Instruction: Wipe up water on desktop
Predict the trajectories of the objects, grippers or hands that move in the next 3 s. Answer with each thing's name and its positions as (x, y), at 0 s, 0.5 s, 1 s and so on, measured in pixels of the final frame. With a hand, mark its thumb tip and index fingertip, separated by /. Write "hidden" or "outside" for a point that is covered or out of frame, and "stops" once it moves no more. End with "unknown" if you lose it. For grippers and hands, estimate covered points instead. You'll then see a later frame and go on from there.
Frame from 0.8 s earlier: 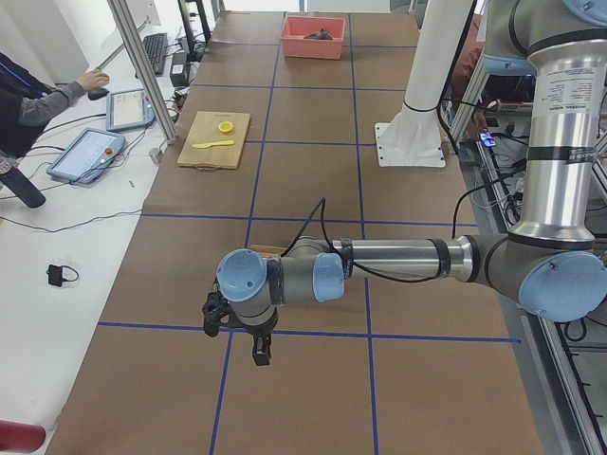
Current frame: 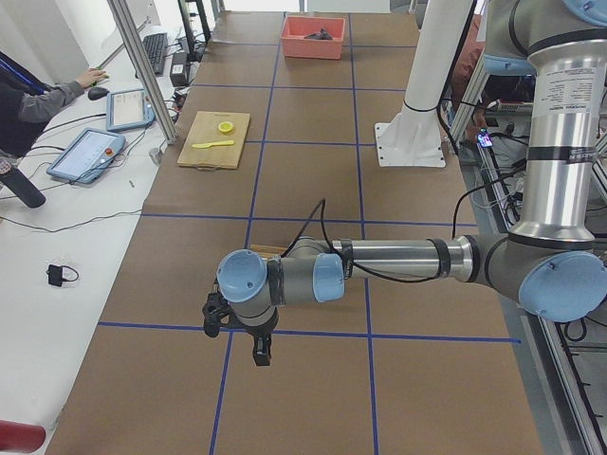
person's hand: (98, 68)/(106, 72) (76, 64)/(82, 64) (55, 59)/(57, 57) (34, 54)/(33, 49) (52, 58)/(54, 55) (73, 62)/(79, 62) (95, 66)/(104, 69)

